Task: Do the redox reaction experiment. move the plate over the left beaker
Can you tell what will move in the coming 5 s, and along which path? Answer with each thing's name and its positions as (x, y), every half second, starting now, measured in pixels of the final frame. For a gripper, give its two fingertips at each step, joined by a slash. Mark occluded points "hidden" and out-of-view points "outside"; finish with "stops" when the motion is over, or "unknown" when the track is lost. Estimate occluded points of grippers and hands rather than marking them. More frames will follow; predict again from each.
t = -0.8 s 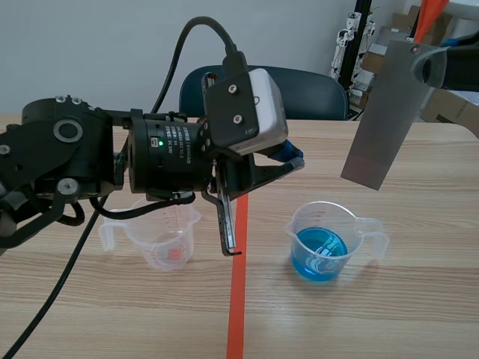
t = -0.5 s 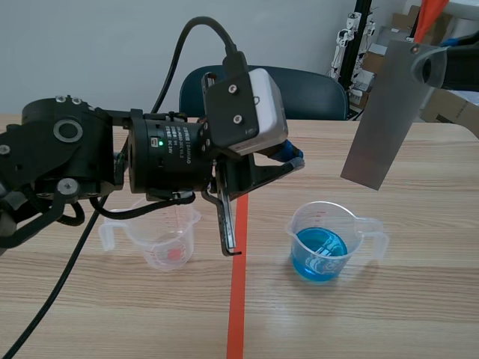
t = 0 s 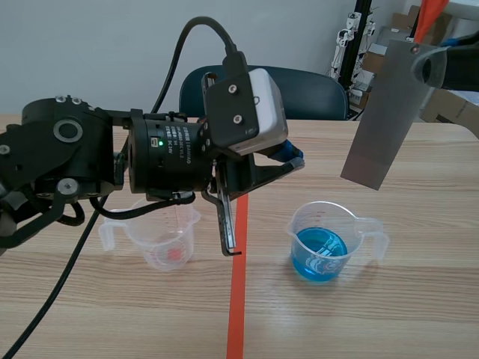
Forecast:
metal plate with orange ribbon: (387, 112) (387, 111) (377, 104) (338, 106) (298, 107) (258, 109) (202, 112) (164, 119) (152, 130) (141, 141) (134, 147)
robot's left gripper: (296, 163)/(296, 163) (296, 163)/(296, 163) (267, 174)/(267, 174) (201, 199)/(201, 199) (134, 251)/(134, 251) (123, 290)/(123, 290) outside outside outside (112, 349)/(112, 349) (97, 335)/(107, 339)
robot's right gripper: (423, 59)/(423, 58) (423, 58)/(423, 57) (416, 51)/(416, 51) (388, 56)/(388, 55) (338, 43)/(339, 43) (270, 60)/(270, 60) (202, 69)/(202, 68) (138, 61)/(138, 61) (125, 102)/(126, 101) stops

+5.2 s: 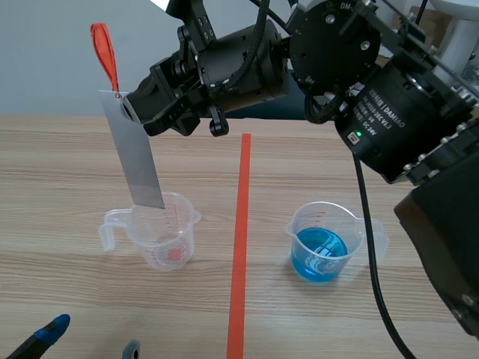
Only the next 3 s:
robot's left gripper: (74, 327)/(128, 347) (64, 324)/(130, 346) stops

